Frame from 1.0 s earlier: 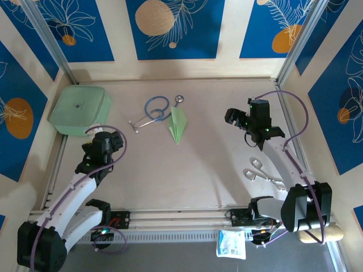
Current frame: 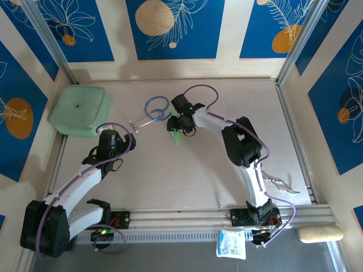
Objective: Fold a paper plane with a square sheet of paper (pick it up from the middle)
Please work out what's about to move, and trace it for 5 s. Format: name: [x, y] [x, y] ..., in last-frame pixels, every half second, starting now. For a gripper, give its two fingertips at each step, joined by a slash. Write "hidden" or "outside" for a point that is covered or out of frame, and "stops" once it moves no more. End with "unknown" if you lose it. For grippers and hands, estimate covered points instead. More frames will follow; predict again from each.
robot's left gripper: [111, 145]/[129, 138] [117, 146]/[134, 139] [147, 134]/[155, 128] [166, 130]/[169, 127] [169, 129]/[171, 128] [166, 129]/[167, 129] [166, 130]/[168, 129] [162, 130]/[166, 127] [149, 130]/[156, 125] stops
robot's right gripper: [172, 129]/[181, 129] [170, 131]/[183, 132] [171, 134]/[184, 134] [173, 135]/[184, 136] [174, 135]/[185, 136] [176, 134]/[187, 136] [176, 133]/[187, 135] [176, 129]/[188, 129] [174, 134]/[187, 132] [177, 134]/[188, 132] [180, 135]/[185, 134]

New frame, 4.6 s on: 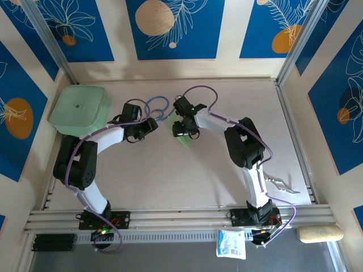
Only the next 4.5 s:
green paper plane: [180, 129] [181, 129] [183, 128] [185, 128] [188, 128] stops
robot's left gripper: [148, 132]/[155, 127] [148, 132]/[155, 127] [147, 133]/[155, 128] [147, 133]/[156, 128] [148, 133]/[156, 128] [148, 134]/[156, 128] [141, 130]/[152, 124] [107, 125]/[127, 117] [84, 145]/[105, 137] [101, 132]/[121, 131]
robot's right gripper: [178, 134]/[187, 133] [180, 135]/[186, 134] [184, 133]/[187, 133] [188, 133]/[192, 133] [188, 134]/[194, 134] [189, 132]/[197, 133] [187, 127]/[198, 127] [205, 104]/[225, 107] [238, 131]/[258, 135] [234, 125]/[254, 127]

